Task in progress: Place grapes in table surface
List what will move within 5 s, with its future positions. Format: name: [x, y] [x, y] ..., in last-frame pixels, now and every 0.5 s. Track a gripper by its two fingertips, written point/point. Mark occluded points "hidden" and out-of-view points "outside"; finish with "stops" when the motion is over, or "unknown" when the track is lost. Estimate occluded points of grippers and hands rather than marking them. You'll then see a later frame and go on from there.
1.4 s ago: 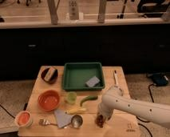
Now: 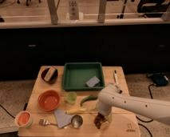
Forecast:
robot gripper: [90, 112]/[104, 128] [91, 110]/[107, 126] [92, 109]/[108, 124] stops

